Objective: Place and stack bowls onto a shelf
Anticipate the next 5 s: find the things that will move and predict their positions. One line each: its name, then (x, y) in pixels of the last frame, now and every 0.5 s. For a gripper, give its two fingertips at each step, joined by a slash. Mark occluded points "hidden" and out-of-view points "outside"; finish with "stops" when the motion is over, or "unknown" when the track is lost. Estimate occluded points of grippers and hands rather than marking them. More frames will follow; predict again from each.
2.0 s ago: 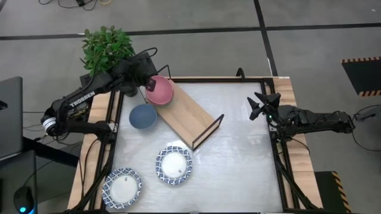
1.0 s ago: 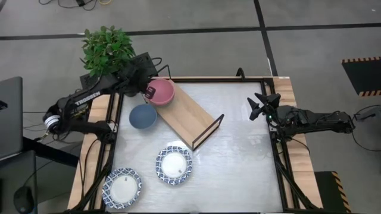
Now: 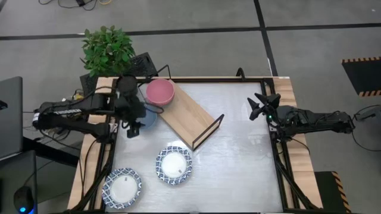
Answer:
blue bowl: (143, 117) (143, 117) (143, 117) (144, 116) (145, 115) (150, 101) (155, 86) (159, 81) (160, 83) (161, 85) (161, 86)
robot's left gripper: (145, 117)/(145, 125) (142, 122)/(143, 130) (143, 124)/(144, 132) (143, 128)/(143, 133) (148, 127)/(148, 127) (146, 124)/(146, 124) (156, 102)/(156, 102) (159, 95)/(159, 95) (159, 97)/(159, 97) stops

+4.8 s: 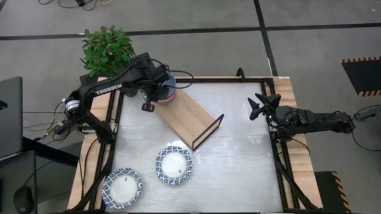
robot's left gripper: (158, 98)/(158, 98) (158, 97)/(158, 97) (157, 93)/(155, 97) (156, 91)/(155, 97) (162, 83)/(162, 87) (166, 96)/(166, 96) (163, 122)/(163, 124) (165, 140)/(163, 148) (172, 142)/(170, 150) (165, 148)/(162, 155) (163, 161)/(159, 169)

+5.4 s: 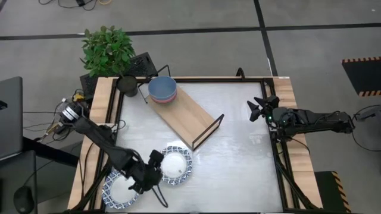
blue-patterned paper plate: (174, 165) (174, 165) (174, 165) (176, 163) (178, 162) stops
blue-patterned paper plate: (174, 166) (174, 166) (174, 166) (176, 164) (178, 163) stops
robot's left gripper: (161, 170)/(157, 178) (162, 168)/(157, 175) (163, 172)/(158, 177) (164, 170)/(160, 175) (166, 168)/(162, 173) (165, 169)/(164, 170) (164, 168)/(164, 168) (170, 167)/(169, 170) (184, 160)/(183, 165) (189, 166)/(188, 171) (180, 176)/(180, 181)

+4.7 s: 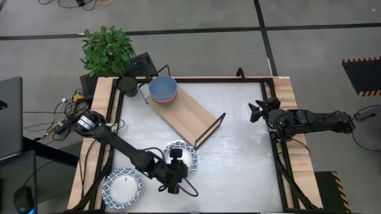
robot's left gripper: (188, 169)/(188, 174) (183, 173)/(182, 178) (184, 168)/(184, 173) (186, 159)/(185, 164) (188, 176)/(187, 181) (189, 175)/(189, 180) (189, 175)/(188, 181) (187, 172)/(187, 178) (192, 170)/(193, 177) (191, 170)/(192, 180) (185, 170)/(186, 179)

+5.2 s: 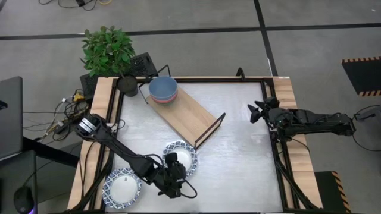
blue-patterned paper plate: (180, 160) (180, 160) (179, 159) (179, 159) (182, 166) (180, 153) (177, 126) (183, 109) (190, 113) (191, 116) (191, 116)
blue-patterned paper plate: (180, 161) (180, 161) (179, 160) (180, 161) (182, 167) (183, 173) stops
robot's left gripper: (186, 170)/(186, 180) (186, 172)/(187, 181) (185, 170)/(186, 178) (184, 174)/(184, 175) (186, 180)/(186, 180) (184, 172)/(184, 172) (179, 138)/(179, 138) (189, 123)/(189, 123) (194, 124)/(194, 124) (194, 127)/(194, 127) (194, 129)/(194, 129)

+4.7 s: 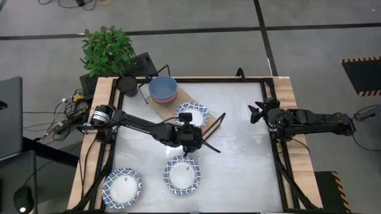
robot's left gripper: (195, 128)/(195, 128) (194, 129)/(194, 130) (194, 128)/(195, 134) (172, 137)/(174, 144) (160, 160)/(163, 166) (158, 162)/(163, 167) (158, 155)/(161, 158) (169, 155)/(171, 156) (175, 163)/(177, 165) (168, 157)/(171, 160) (167, 160)/(173, 167)

